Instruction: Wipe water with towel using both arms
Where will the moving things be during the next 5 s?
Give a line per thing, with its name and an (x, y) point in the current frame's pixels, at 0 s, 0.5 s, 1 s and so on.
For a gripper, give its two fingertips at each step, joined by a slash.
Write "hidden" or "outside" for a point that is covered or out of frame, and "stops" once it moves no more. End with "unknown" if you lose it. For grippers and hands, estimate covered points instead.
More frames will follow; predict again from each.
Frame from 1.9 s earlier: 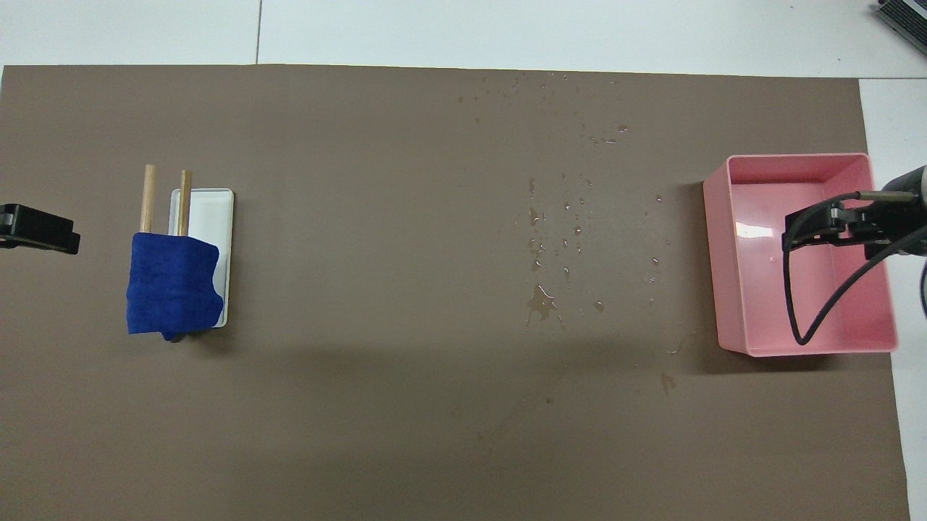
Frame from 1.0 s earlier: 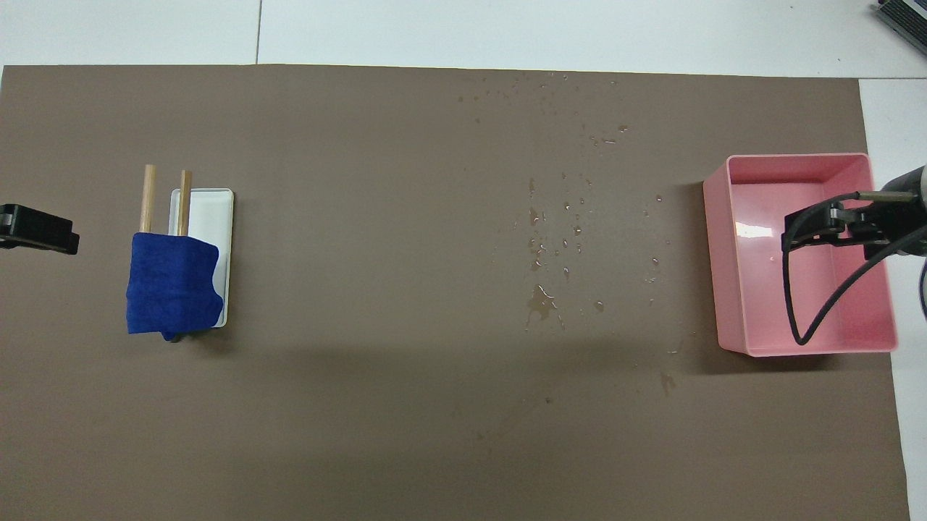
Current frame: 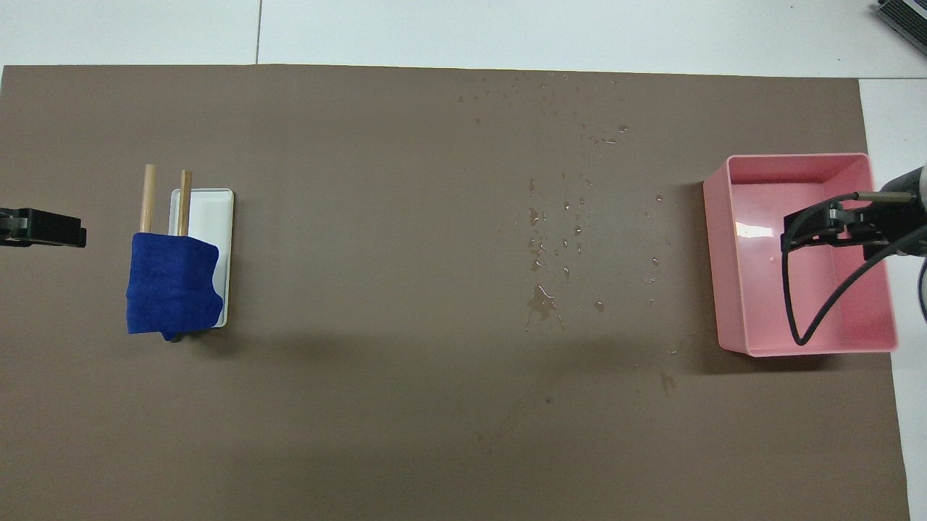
blue towel: (174, 285) (174, 285) (174, 285) (174, 285) (174, 285) (170, 285) (157, 279) (216, 267) (319, 269) (386, 278) (483, 283)
robot's left gripper: (67, 236)/outside (107, 251)/(36, 254) (136, 278)/(82, 280) (150, 290)/(102, 292) (146, 291)/(124, 292) (134, 291)/(129, 291) (122, 280)/(117, 281) (191, 260)/(186, 263) (293, 269)/(291, 275) (379, 265)/(381, 272) (522, 282)/(524, 289)
robot's right gripper: (864, 251)/(786, 244) (864, 252)/(786, 244) (864, 252)/(786, 244) (862, 253)/(785, 246) (861, 253)/(784, 246) (861, 253)/(784, 246) (863, 254)/(785, 246) (795, 250)/(719, 231) (710, 275)/(653, 220) (625, 287)/(599, 206) (576, 290)/(566, 207)

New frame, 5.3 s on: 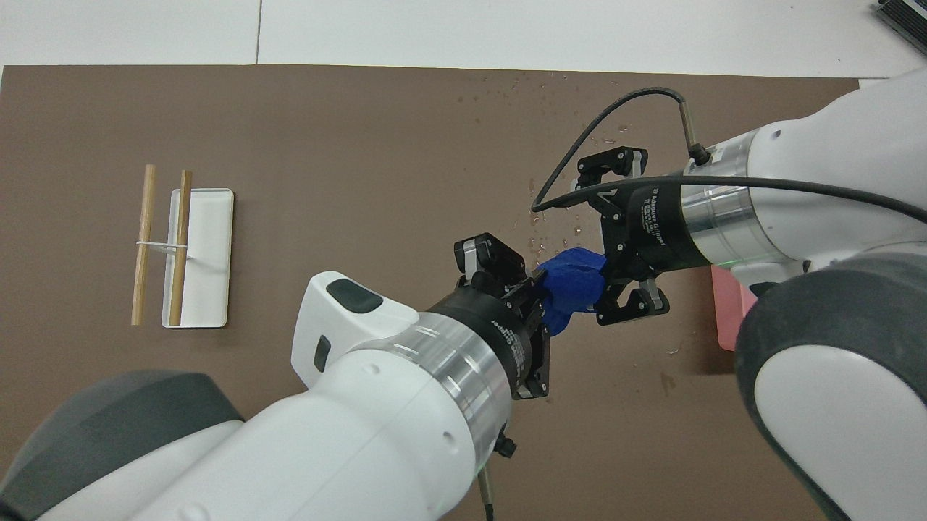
blue towel: (571, 285) (563, 279) (557, 276) (547, 243) (535, 199) (565, 135) (559, 120) (544, 163) (539, 205) (544, 259) (555, 319)
robot's left gripper: (537, 269)/(540, 276) (542, 259)/(545, 266) (540, 256)/(543, 263) (511, 227)/(532, 276) (386, 215)/(394, 303) (286, 247)/(236, 318) (208, 270)/(132, 313) (144, 283)/(59, 311) (144, 296)/(57, 324) (135, 299)/(47, 316) (119, 289)/(33, 292)
robot's right gripper: (571, 295)/(560, 212) (554, 311)/(541, 232) (530, 285)/(527, 266) (539, 252)/(536, 238) (556, 164)/(554, 152) (572, 117)/(569, 108) (555, 133)/(552, 125) (546, 179)/(543, 172) (543, 221)/(539, 214) (552, 274)/(548, 267) (569, 351)/(563, 344)

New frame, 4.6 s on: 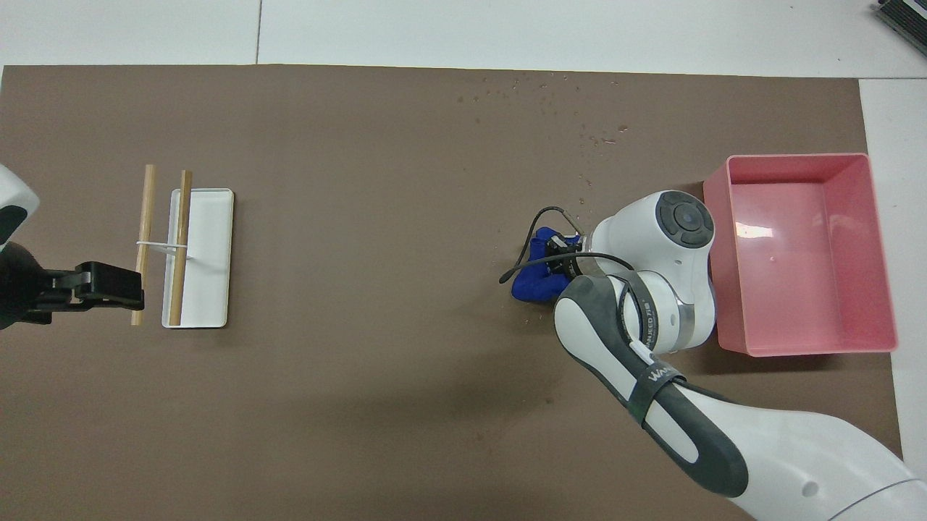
blue towel: (546, 268) (556, 329) (598, 342) (711, 290) (796, 256) (799, 269) (784, 281) (785, 295) stops
robot's left gripper: (134, 298)/(46, 313) (121, 285)/(36, 287) (159, 274)/(76, 268) (165, 269)/(83, 261) (154, 259)/(73, 255) stops
robot's right gripper: (554, 286)/(550, 279) (574, 360)/(568, 354) (612, 360)/(604, 354) (713, 289)/(704, 282) (817, 257)/(809, 251) (789, 290)/(781, 286) (800, 299)/(771, 290) (853, 261)/(787, 253) (847, 253)/(772, 249) (846, 247)/(761, 243) (858, 241)/(772, 235)

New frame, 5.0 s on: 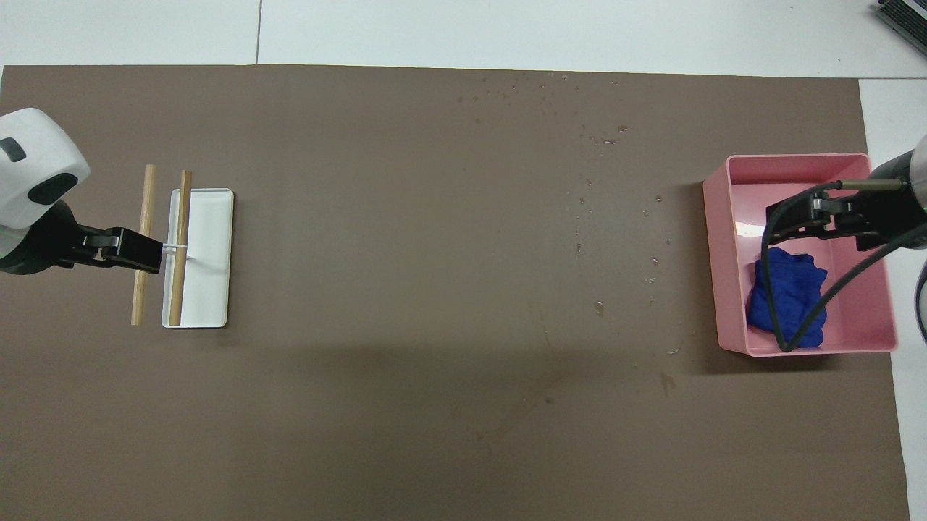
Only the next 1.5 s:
robot's right gripper: (857, 241)/(772, 235) (857, 234)/(770, 229) (876, 268)/(790, 262) (875, 271)/(788, 265)

